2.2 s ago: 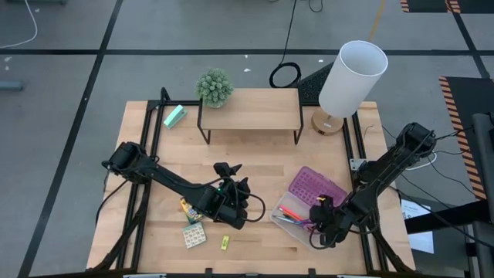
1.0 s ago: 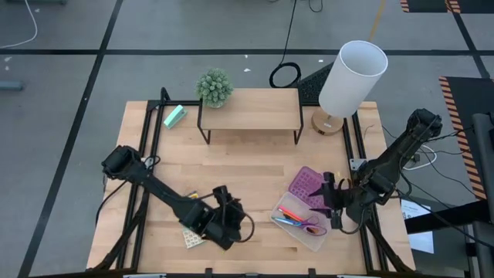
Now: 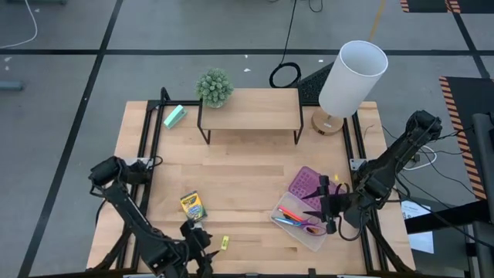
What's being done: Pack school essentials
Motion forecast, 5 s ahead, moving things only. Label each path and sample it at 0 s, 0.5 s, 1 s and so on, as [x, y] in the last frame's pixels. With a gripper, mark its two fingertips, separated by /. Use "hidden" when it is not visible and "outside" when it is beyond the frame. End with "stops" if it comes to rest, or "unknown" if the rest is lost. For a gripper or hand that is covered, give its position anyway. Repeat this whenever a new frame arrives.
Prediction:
patterned white and teal notepad: [194, 235] [194, 235] [194, 235] [194, 235] [195, 234] [200, 233] [217, 228] [226, 220] [228, 218] stops
yellow crayon box: [193, 208] [193, 208] [193, 208] [193, 208] [193, 208] [193, 208] [194, 207] [200, 201] stops
robot's left gripper: [213, 237]/[219, 252] [197, 243]/[202, 254] [201, 235]/[204, 243] [192, 234]/[195, 241] [187, 230]/[190, 237] [192, 228]/[195, 235] [209, 223]/[213, 229] [219, 212]/[223, 217] stops
robot's right gripper: [303, 212]/[302, 200] [303, 211]/[302, 199] [298, 209]/[297, 196] [288, 212]/[286, 200] [256, 228]/[253, 215] [231, 235]/[228, 225] [235, 231]/[231, 224] [243, 225]/[238, 220] [242, 221]/[235, 214] [240, 216]/[235, 211] [240, 214]/[235, 209]

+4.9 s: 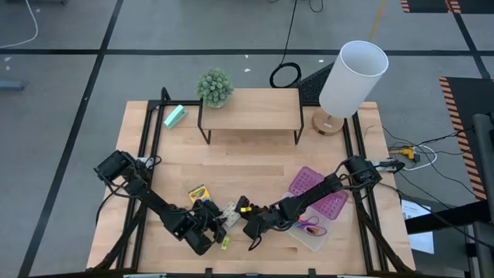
patterned white and teal notepad: [228, 215] [228, 215] [228, 215] [227, 214] [227, 212] [228, 210] [228, 205] [229, 203] [246, 204] [263, 205] [279, 206]
robot's left gripper: [220, 213]/[224, 218] [220, 212]/[224, 218] [221, 212]/[225, 218] [222, 211]/[226, 217] [230, 213]/[233, 222] [231, 209]/[236, 226] [232, 212]/[235, 226] [230, 207]/[232, 220] [228, 209]/[232, 221] [224, 211]/[229, 224] [224, 210]/[229, 223]
robot's right gripper: [240, 214]/[235, 209] [239, 213]/[236, 210] [239, 215]/[238, 214] [238, 214]/[238, 214] [238, 212]/[238, 212] [237, 212]/[237, 212] [238, 207]/[238, 207] [238, 204]/[238, 204] [245, 202]/[245, 202] [259, 201]/[259, 201] [287, 203]/[287, 203]

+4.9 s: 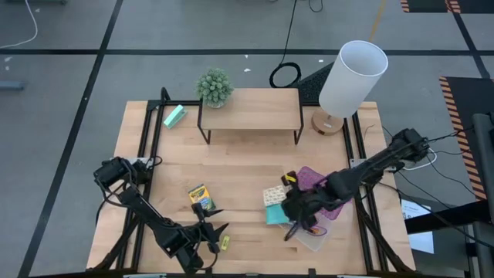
patterned white and teal notepad: [276, 205] [286, 207] stops
robot's left gripper: [224, 210]/[229, 223] [225, 208]/[231, 220] [228, 205]/[234, 218] [229, 206]/[234, 219] [229, 206]/[234, 219] [229, 207]/[235, 219] [232, 202]/[238, 215] [232, 202]/[238, 214] [226, 199]/[231, 213] [214, 215]/[220, 228] [230, 234]/[234, 243]
robot's right gripper: [282, 202]/[282, 202] [296, 207]/[296, 207] [295, 209]/[295, 209] [295, 214]/[295, 214] [293, 218]/[292, 212] [283, 214]/[282, 211] [284, 205]/[284, 204] [286, 202]/[286, 202] [291, 202]/[291, 202] [295, 206]/[295, 206] [294, 205]/[294, 205]

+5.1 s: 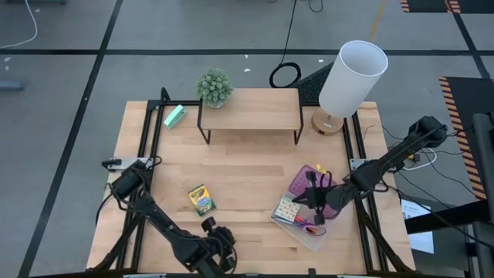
yellow crayon box: [201, 200] [201, 200] [201, 200] [201, 200] [201, 200] [201, 200] [205, 196] [215, 184] stops
robot's left gripper: [232, 233]/[236, 241] [235, 227]/[239, 234] [235, 225]/[240, 233] [215, 200]/[220, 207] [207, 193]/[212, 199] [196, 214]/[202, 221] [193, 215]/[200, 222] [231, 202]/[233, 210] [209, 175]/[213, 182] [201, 177]/[207, 183] [212, 173]/[217, 179]
robot's right gripper: [292, 201]/[292, 201] [284, 202]/[284, 202] [284, 202]/[284, 202] [287, 205]/[287, 205] [283, 197]/[283, 197] [283, 198]/[283, 198] [284, 200]/[284, 200] [283, 188]/[283, 188] [272, 182]/[273, 174] [253, 188]/[253, 172] [234, 191]/[232, 171]

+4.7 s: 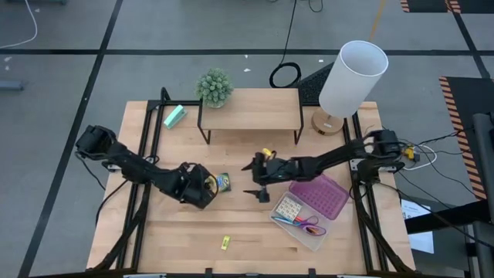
robot's left gripper: [205, 176]/[210, 182] [216, 172]/[220, 179] [197, 181]/[202, 187] [199, 181]/[204, 187] [202, 179]/[207, 185] [201, 179]/[206, 185] [202, 179]/[207, 185] [203, 180]/[208, 186] [205, 181]/[210, 187] stops
robot's right gripper: [243, 190]/[242, 170] [232, 186]/[231, 167] [228, 188]/[226, 168] [223, 190]/[221, 171] [224, 187]/[223, 168] [226, 190]/[224, 172] [229, 192]/[225, 174] stops

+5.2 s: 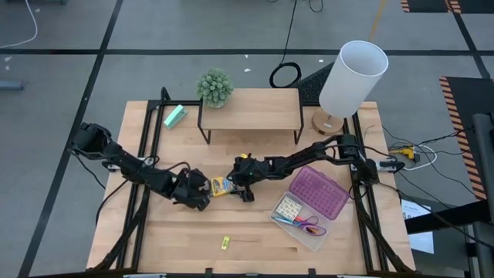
yellow crayon box: [224, 185] [225, 185] [239, 184] [253, 182] [273, 195] [294, 210] [301, 220] [299, 212] [297, 207] stops
robot's left gripper: [205, 185]/[209, 192] [203, 186]/[207, 193] [201, 186]/[205, 193] [202, 186]/[206, 192] [208, 186]/[211, 193] [213, 186]/[217, 193] [216, 183]/[220, 190] [217, 184]/[221, 191] [218, 184]/[222, 191] [218, 184]/[222, 191] [223, 190]/[226, 197]
robot's right gripper: [230, 192]/[228, 176] [232, 191]/[230, 175] [242, 188]/[239, 172] [258, 190]/[256, 173] [282, 199]/[283, 181] [301, 222]/[301, 203] [308, 233]/[310, 215] [305, 221]/[311, 205] [298, 217]/[305, 201] [298, 221]/[306, 203] [300, 216]/[305, 196]

